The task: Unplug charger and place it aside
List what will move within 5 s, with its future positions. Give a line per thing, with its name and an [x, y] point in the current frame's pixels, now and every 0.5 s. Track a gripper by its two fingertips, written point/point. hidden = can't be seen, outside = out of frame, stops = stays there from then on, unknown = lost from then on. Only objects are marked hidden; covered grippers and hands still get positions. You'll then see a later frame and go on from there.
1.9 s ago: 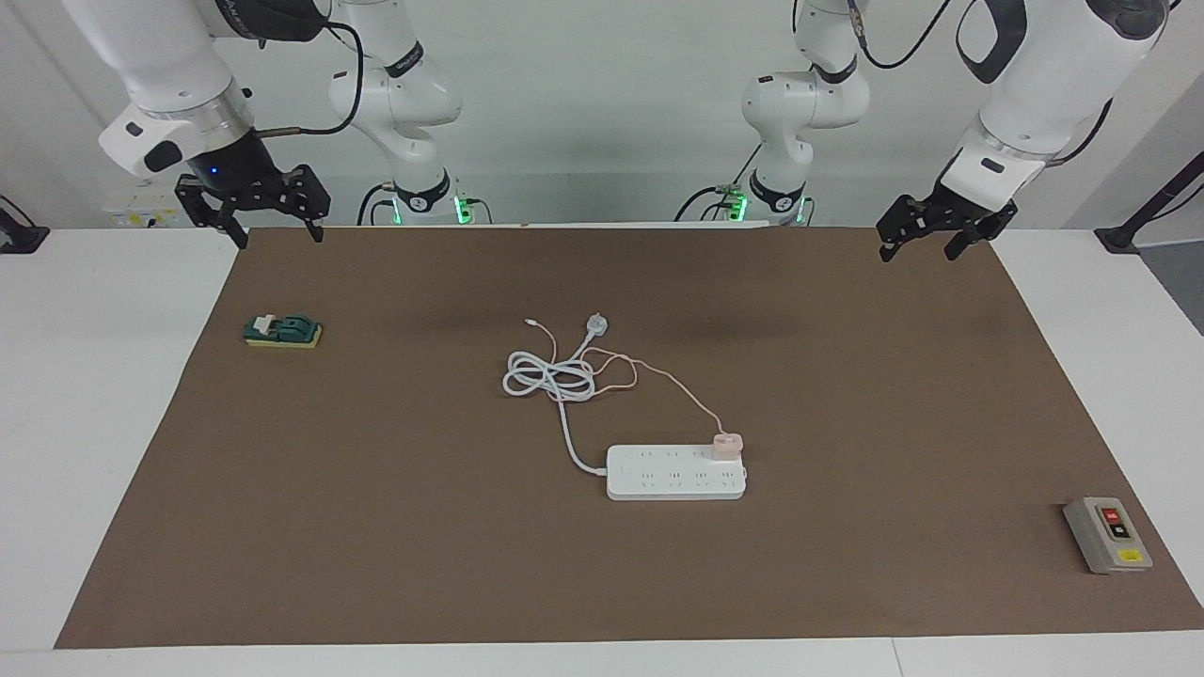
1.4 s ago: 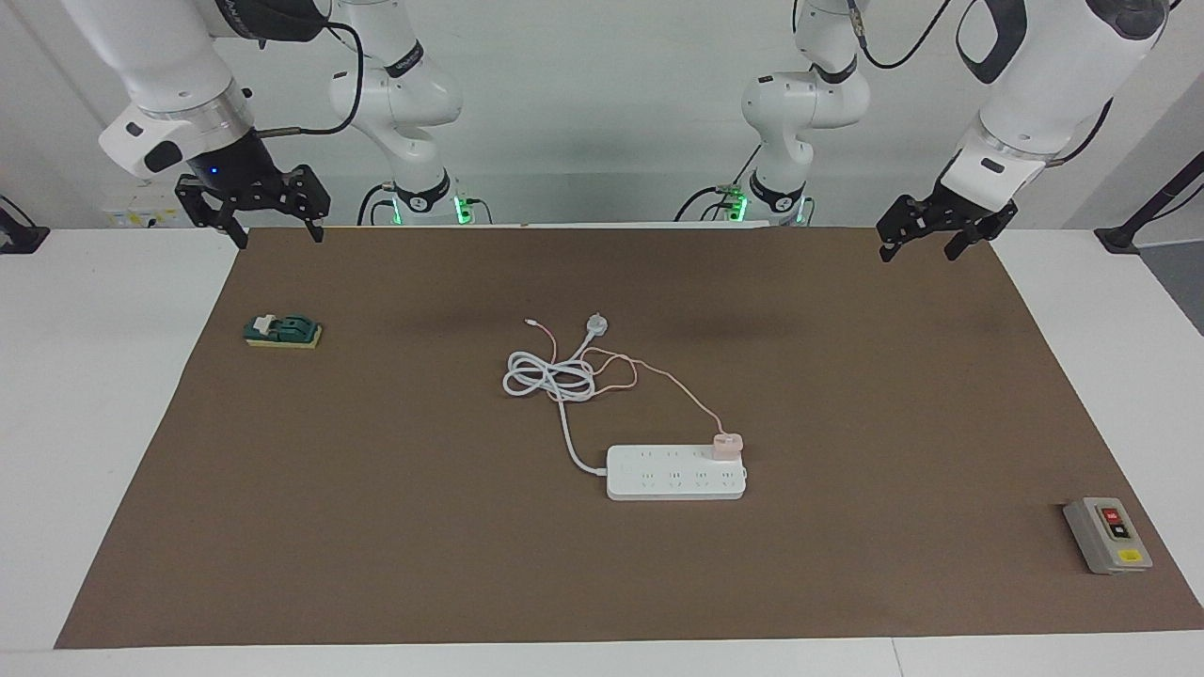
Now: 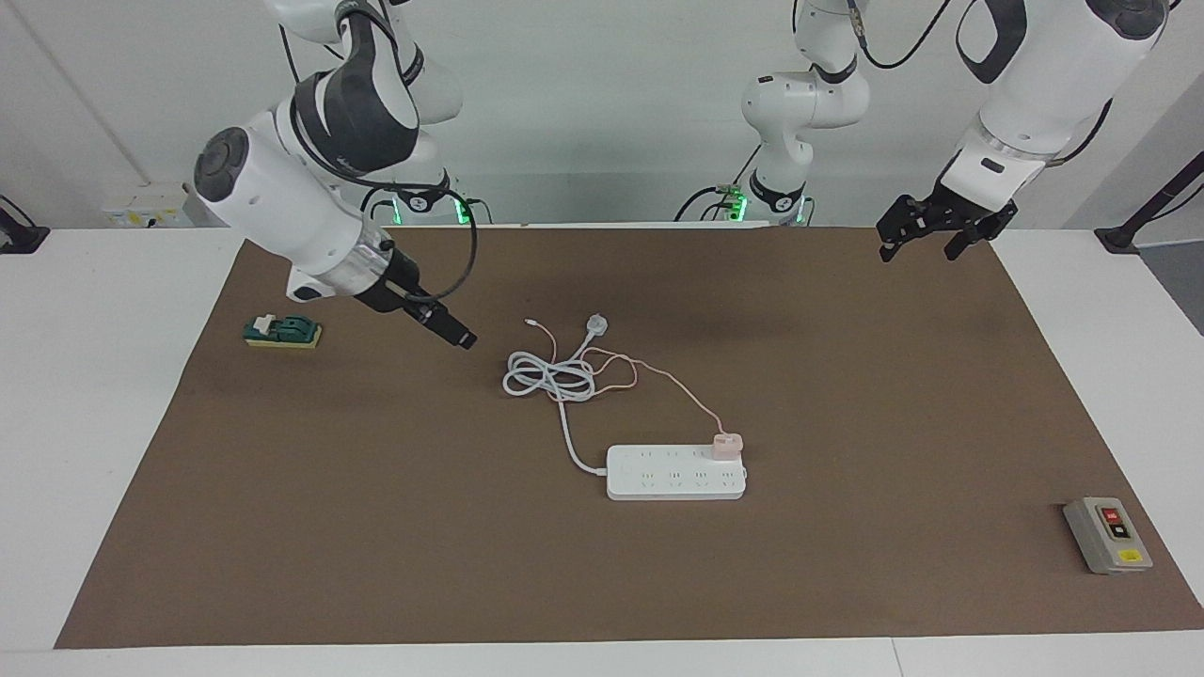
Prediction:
robot's left gripper: [890, 256]/[950, 254] [887, 257]/[946, 253] [845, 300]/[866, 263] [772, 371]/[761, 324] [748, 433]/[737, 383] [753, 446]/[741, 396] [745, 461]/[734, 411] [740, 467]/[728, 418] [734, 466]/[725, 423] [728, 458]/[724, 437] [728, 457]/[725, 441]
robot's right gripper: [435, 313]/[468, 341] [535, 353]/[548, 400] [610, 394]/[618, 446] [634, 423]/[644, 474] [632, 436]/[642, 487] [630, 440]/[641, 489] stops

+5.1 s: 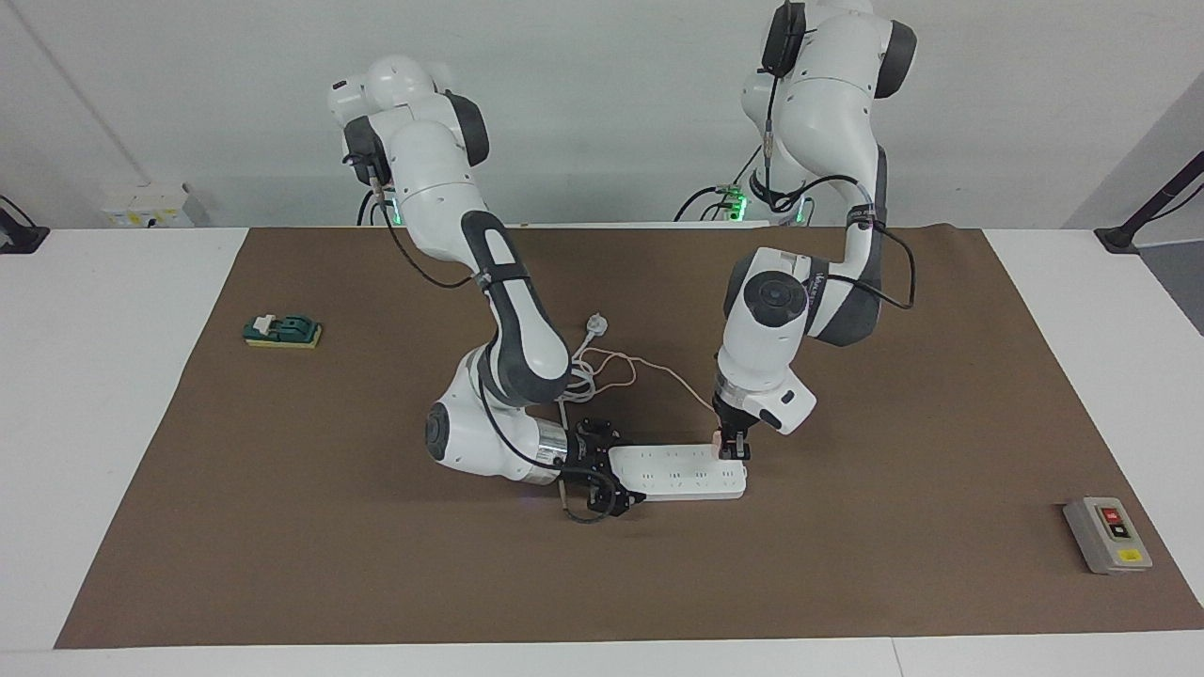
pink charger with cable: [728, 446] [731, 430] [743, 408] [781, 401] [818, 386] [819, 348] [813, 337] [814, 330] [801, 322] stops
robot's left gripper: [728, 457]/[725, 441] [731, 446]/[729, 430] [739, 418]/[743, 403] [769, 402]/[782, 393] [809, 394]/[825, 390] [812, 345]/[827, 346] [802, 337]/[816, 339] [826, 333]/[864, 335] [866, 329]/[912, 331] [909, 307]/[960, 303] [917, 266]/[973, 256]
robot's right gripper: [629, 449]/[641, 496] [629, 449]/[641, 496] [629, 449]/[641, 496] [635, 450]/[647, 498] [633, 449]/[645, 497] [607, 451]/[619, 499] [573, 451]/[584, 501] [522, 432]/[536, 482] [458, 388]/[483, 432] [345, 354]/[396, 373] [271, 309]/[343, 306]

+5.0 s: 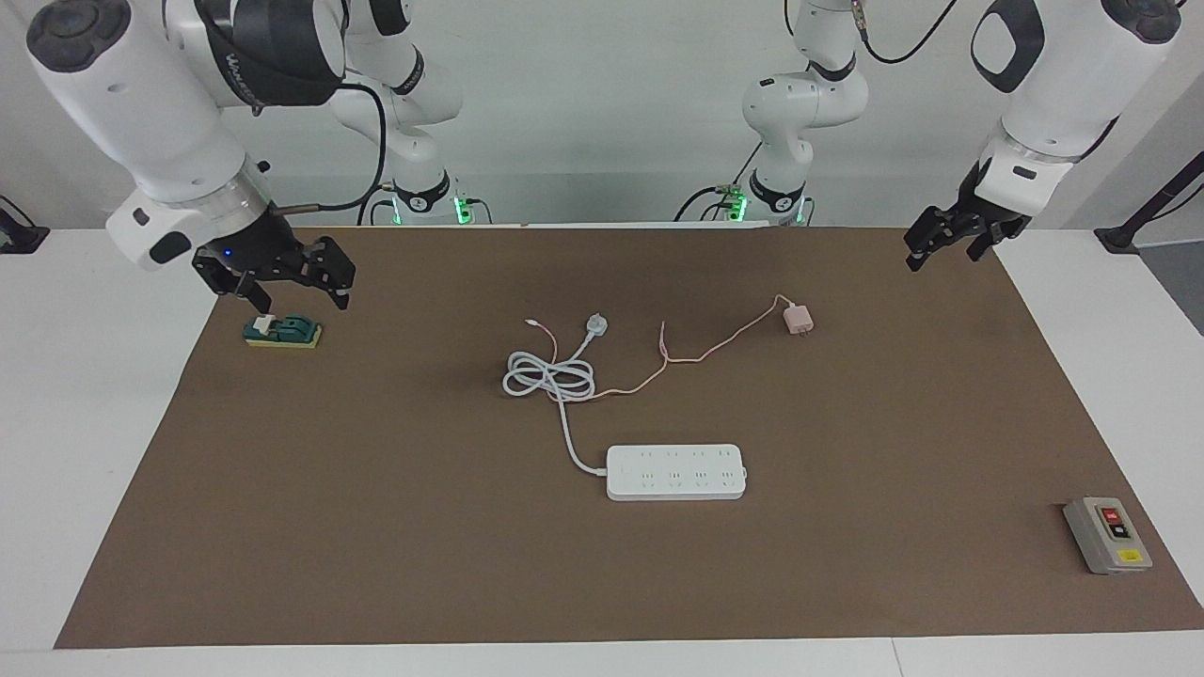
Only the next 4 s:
robot's left gripper: [917, 265]/[973, 255] [908, 255]/[964, 246] [899, 254]/[955, 247] stops
robot's right gripper: [270, 306]/[341, 302] [243, 240]/[314, 236] [254, 237]/[326, 233] stops

